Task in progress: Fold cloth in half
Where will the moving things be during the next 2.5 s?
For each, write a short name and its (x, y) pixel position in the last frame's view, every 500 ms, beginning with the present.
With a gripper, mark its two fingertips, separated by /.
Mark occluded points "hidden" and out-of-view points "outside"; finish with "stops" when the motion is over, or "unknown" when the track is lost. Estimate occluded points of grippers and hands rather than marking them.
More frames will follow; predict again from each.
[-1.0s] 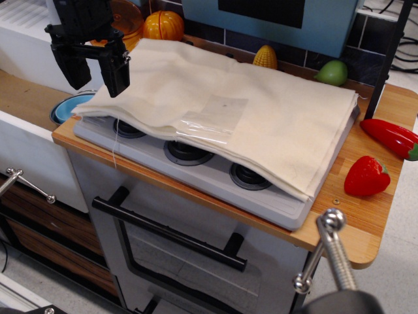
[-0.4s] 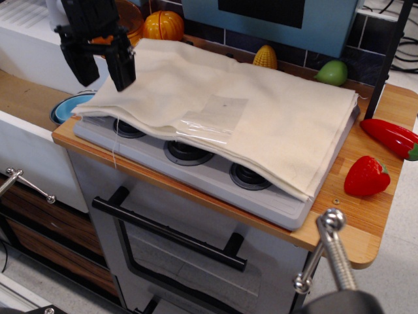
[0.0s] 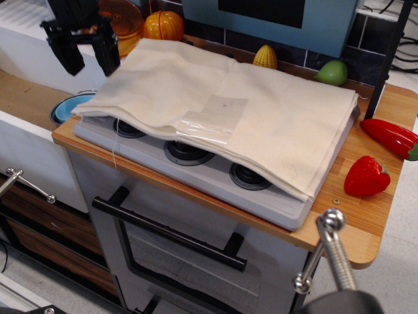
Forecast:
cream cloth: (230, 111) (230, 111) (231, 110) (229, 109) (229, 110) (251, 114)
black robot gripper: (76, 72)/(110, 74) (88, 81)/(120, 82) (104, 81)/(129, 84) (122, 81)/(129, 84) (120, 83)/(127, 86) (189, 63)/(197, 65)

